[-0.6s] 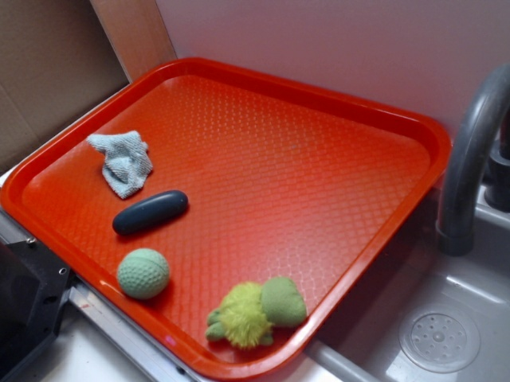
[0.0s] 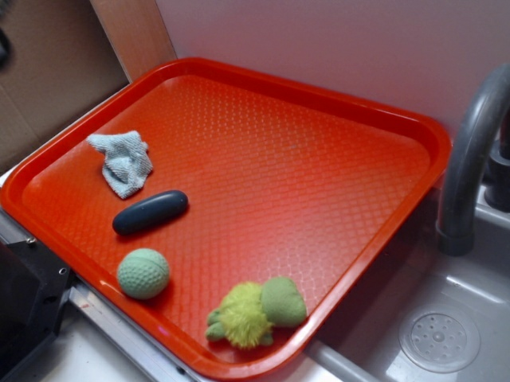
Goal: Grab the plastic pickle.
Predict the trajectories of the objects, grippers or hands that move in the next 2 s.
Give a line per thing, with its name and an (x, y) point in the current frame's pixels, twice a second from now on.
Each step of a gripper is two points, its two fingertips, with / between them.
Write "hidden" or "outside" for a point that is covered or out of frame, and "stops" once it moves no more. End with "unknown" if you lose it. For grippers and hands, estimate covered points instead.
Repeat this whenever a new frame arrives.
robot's right gripper: outside/(1, 46) (68, 116)/(103, 139) (70, 117)/(105, 138) (158, 191)/(191, 215) (172, 203)/(195, 219)

